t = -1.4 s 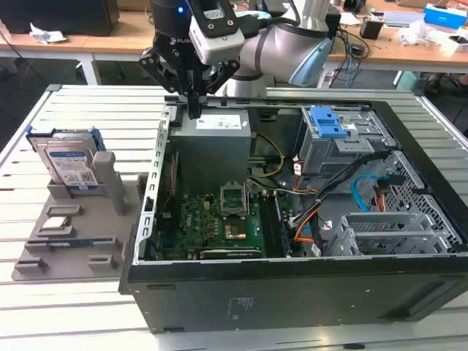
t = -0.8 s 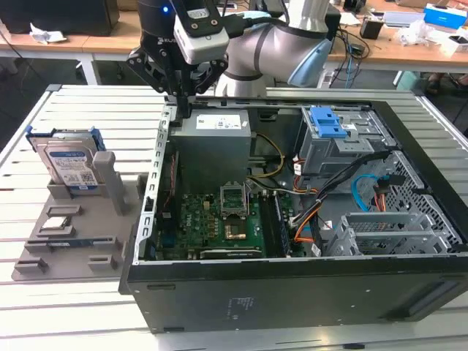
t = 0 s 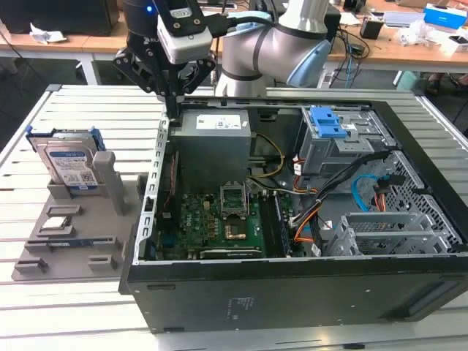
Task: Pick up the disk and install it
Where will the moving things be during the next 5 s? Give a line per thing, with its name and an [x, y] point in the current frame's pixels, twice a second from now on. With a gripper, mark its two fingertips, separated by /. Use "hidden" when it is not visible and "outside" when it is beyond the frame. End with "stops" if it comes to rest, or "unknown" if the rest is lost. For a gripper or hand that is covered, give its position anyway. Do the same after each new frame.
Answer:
gripper: [176, 114]/[176, 114] [173, 114]/[172, 114] [169, 114]/[169, 114] [164, 114]/[164, 114] [159, 114]/[158, 113] [155, 114]/[154, 114] [147, 114]/[146, 114] [138, 114]/[137, 114] [131, 114]/[130, 114] [124, 114]/[123, 114] [119, 114]/[119, 114]

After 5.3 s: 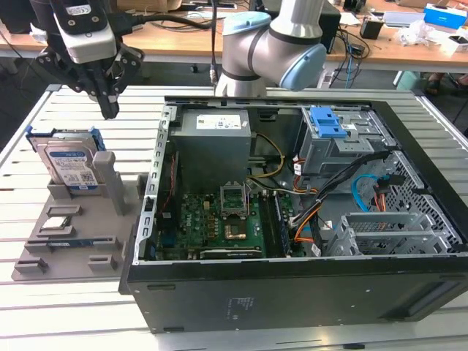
gripper: [114, 114]/[114, 114] [109, 114]/[108, 114] [104, 114]/[104, 114] [99, 114]/[99, 114] [93, 114]/[93, 114] [87, 114]/[87, 114] [81, 114]/[80, 114] [76, 114]/[76, 114] [71, 114]/[71, 114] [63, 114]/[63, 114] [52, 114]/[52, 114]

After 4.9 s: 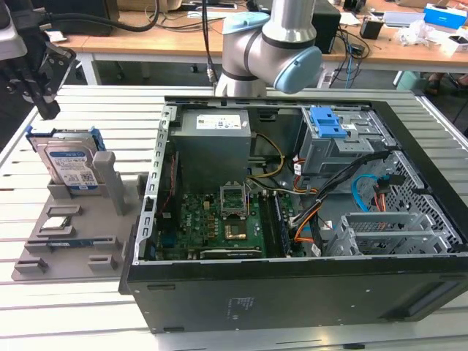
gripper: [55, 114]/[55, 114] [46, 115]/[45, 115] [38, 115]/[38, 115] [31, 115]/[31, 115] [24, 115]/[23, 115] [18, 115]/[18, 115] [11, 115]/[10, 115] [6, 115]/[5, 115] stops

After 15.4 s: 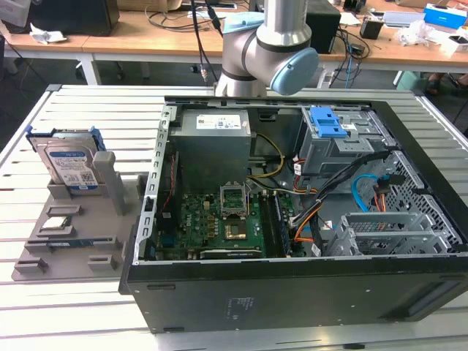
gripper: outside outside outside outside outside outside [1, 109]/outside [5, 105]/outside [11, 101]/[0, 114] [15, 99]/[4, 112] [17, 98]/[7, 111]

